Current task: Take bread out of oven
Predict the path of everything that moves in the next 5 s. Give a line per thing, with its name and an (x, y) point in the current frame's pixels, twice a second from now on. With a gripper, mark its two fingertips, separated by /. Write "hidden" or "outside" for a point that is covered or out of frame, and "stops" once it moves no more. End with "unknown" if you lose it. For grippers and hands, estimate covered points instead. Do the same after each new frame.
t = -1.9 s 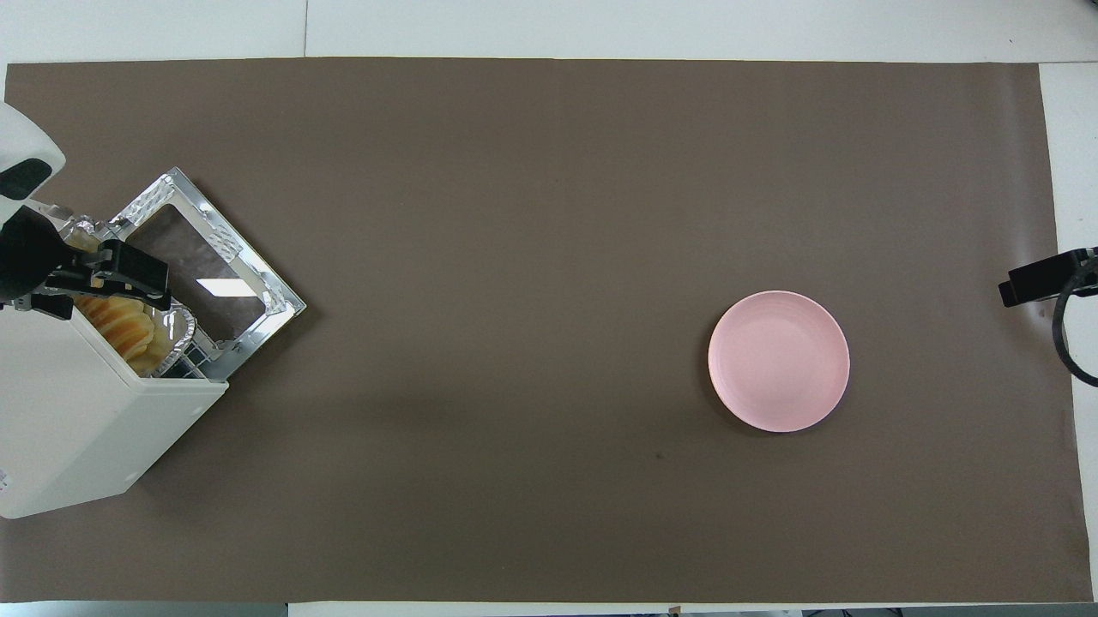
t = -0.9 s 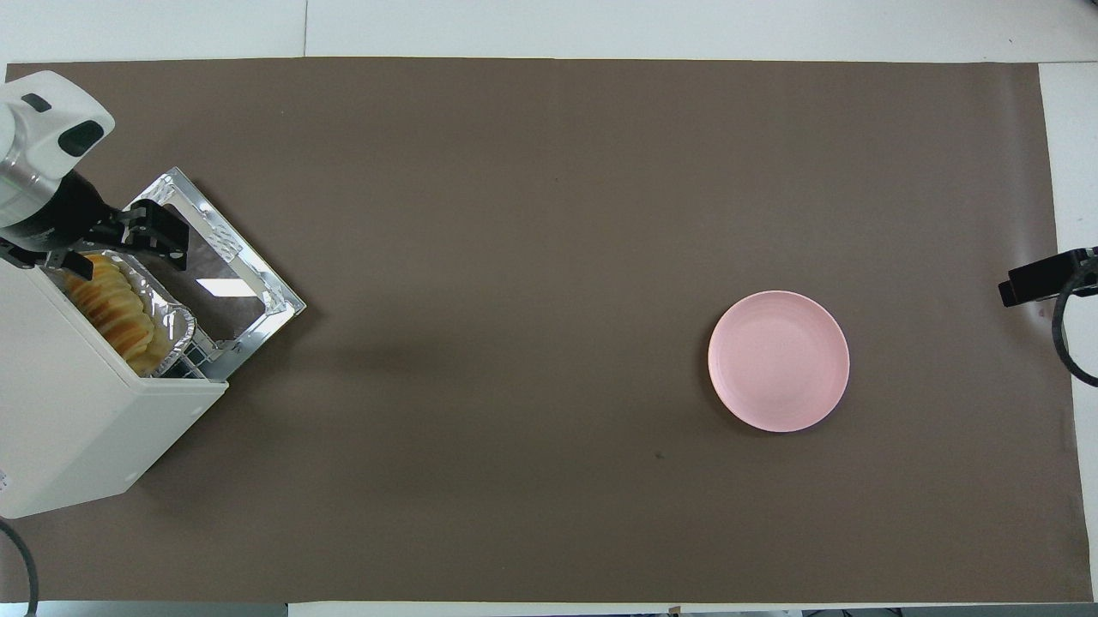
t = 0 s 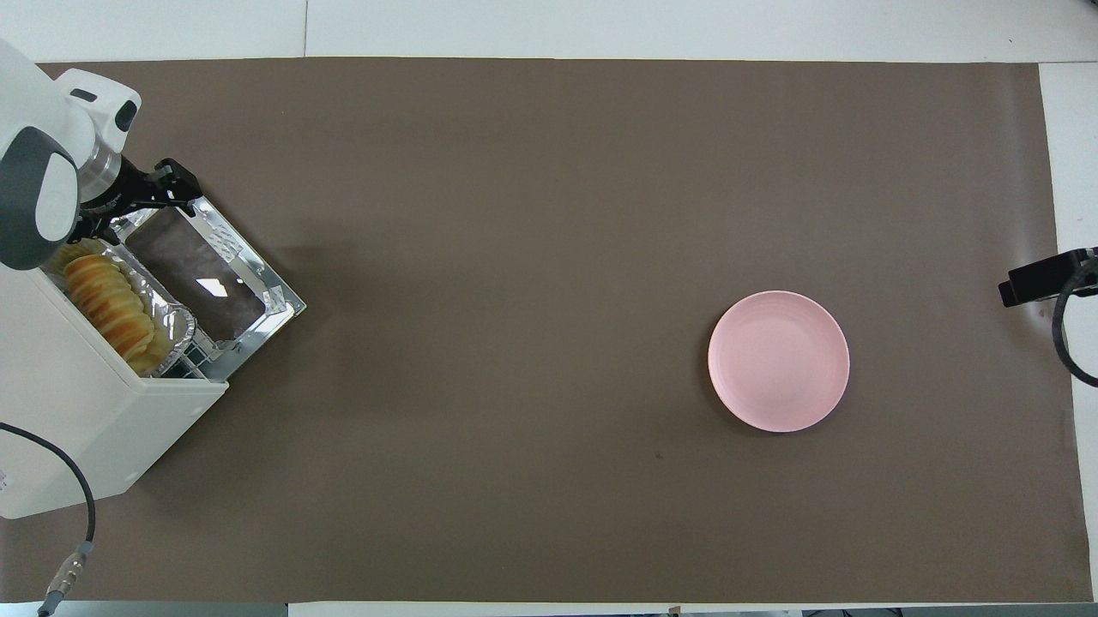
foil tray: (113, 302) (113, 302) (118, 302) (134, 295) (307, 286) (446, 293) (476, 304) stops
golden ridged bread: (110, 307) (110, 307) (113, 308) (127, 294) (303, 283) (443, 289) (472, 298) stops
robot's left gripper: (180, 217)/(110, 245) (183, 235)/(115, 264) (182, 259)/(151, 273) (192, 249)/(191, 249) (435, 259)/(434, 259) (505, 290)/(504, 290) (518, 284)/(507, 286) (453, 229)/(390, 256) (233, 281)/(146, 303) (205, 304)/(118, 320) (190, 304)/(103, 320)
robot's right gripper: outside/(1010, 293) outside/(1010, 293) outside/(1010, 293) outside/(1010, 293) outside/(1010, 293) outside/(1010, 293) outside/(1010, 293) outside/(1009, 293) (985, 266)/(894, 288) (687, 272)/(613, 285) (574, 278)/(513, 288)

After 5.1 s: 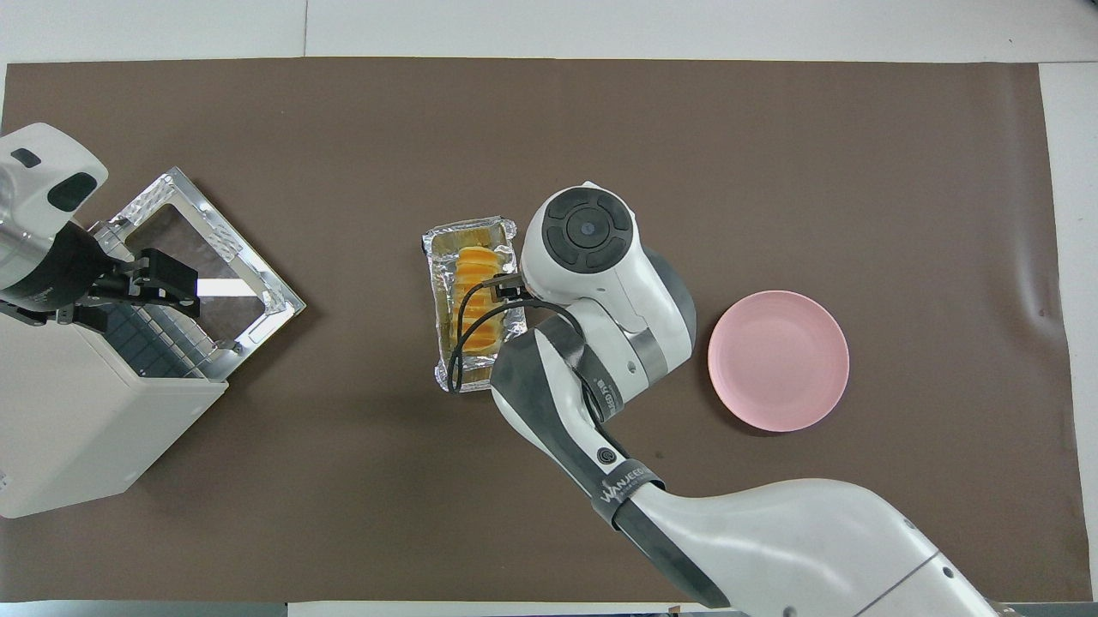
foil tray: (482, 305) (482, 305) (482, 305) (482, 305) (508, 291) (618, 213) (718, 182) (745, 182) stops
golden ridged bread: (477, 300) (477, 300) (477, 300) (477, 300) (504, 286) (611, 211) (707, 180) (731, 180) stops
robot's left gripper: (190, 303)/(102, 318) (173, 298)/(81, 309) (164, 300)/(73, 307) stops
robot's right gripper: (574, 275)/(513, 284) (571, 270)/(512, 279) (547, 285)/(514, 292) (525, 292)/(524, 292) (554, 276)/(553, 277) (660, 207)/(659, 206) (771, 173)/(770, 173) (777, 176)/(776, 176) (781, 175)/(771, 177) (802, 171)/(747, 181) (778, 172)/(720, 184)

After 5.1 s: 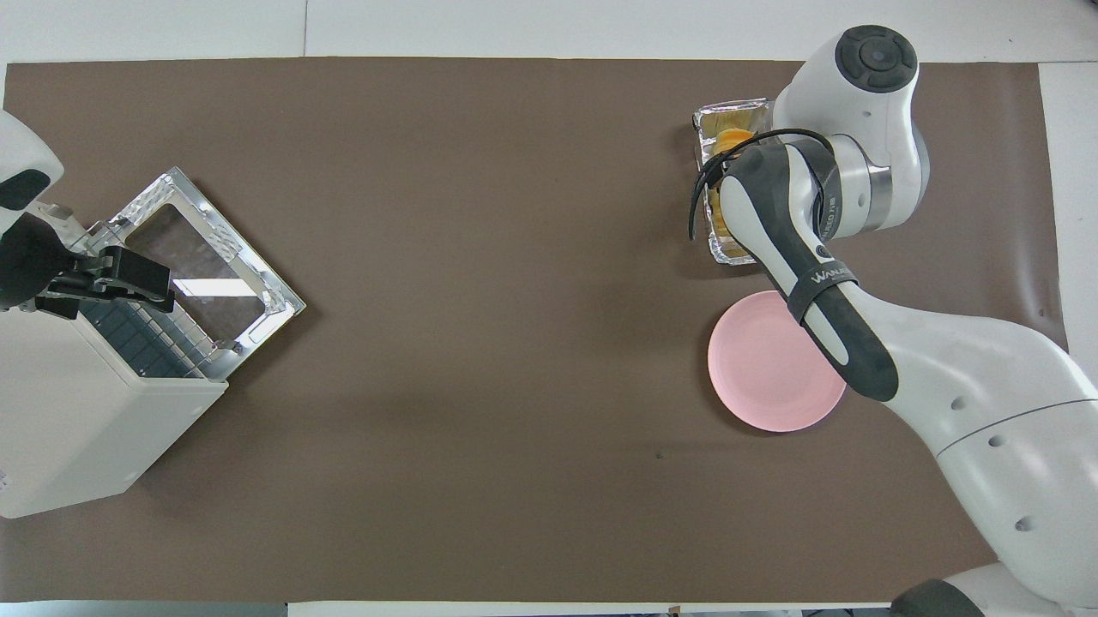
golden ridged bread: (736, 178) (736, 178) (744, 182) (769, 194) (778, 239) (766, 305) (755, 370) stops
robot's right gripper: (777, 173)/(721, 184) (756, 178)/(730, 183) (751, 183)/(744, 185) (787, 204)/(781, 205) (798, 297)/(792, 299) (764, 370)/(759, 371) (759, 375)/(753, 376) (778, 367)/(756, 370) (870, 322)/(800, 334) (1016, 288)/(932, 314) outside/(1004, 348)

